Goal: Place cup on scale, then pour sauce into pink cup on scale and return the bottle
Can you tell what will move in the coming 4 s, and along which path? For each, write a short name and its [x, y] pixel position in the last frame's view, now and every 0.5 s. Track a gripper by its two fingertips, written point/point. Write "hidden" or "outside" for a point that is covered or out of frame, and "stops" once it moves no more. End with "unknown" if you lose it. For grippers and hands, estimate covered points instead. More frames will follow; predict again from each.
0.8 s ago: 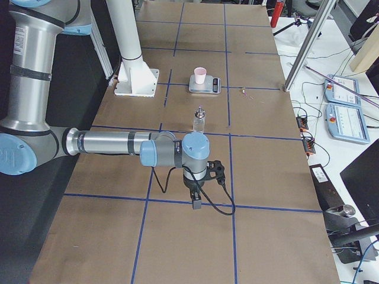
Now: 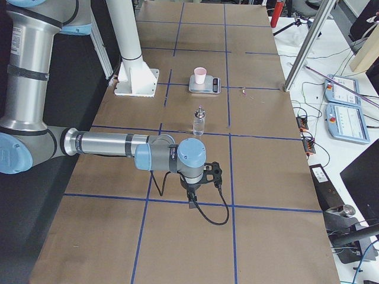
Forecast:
robot's right gripper: [189, 182]/[191, 203] [189, 182]/[191, 203] [191, 182]/[191, 203] [196, 180]/[196, 201] [197, 179]/[197, 200] [197, 179]/[197, 200] [202, 176]/[202, 197] [212, 171]/[212, 192] [213, 171]/[212, 192]

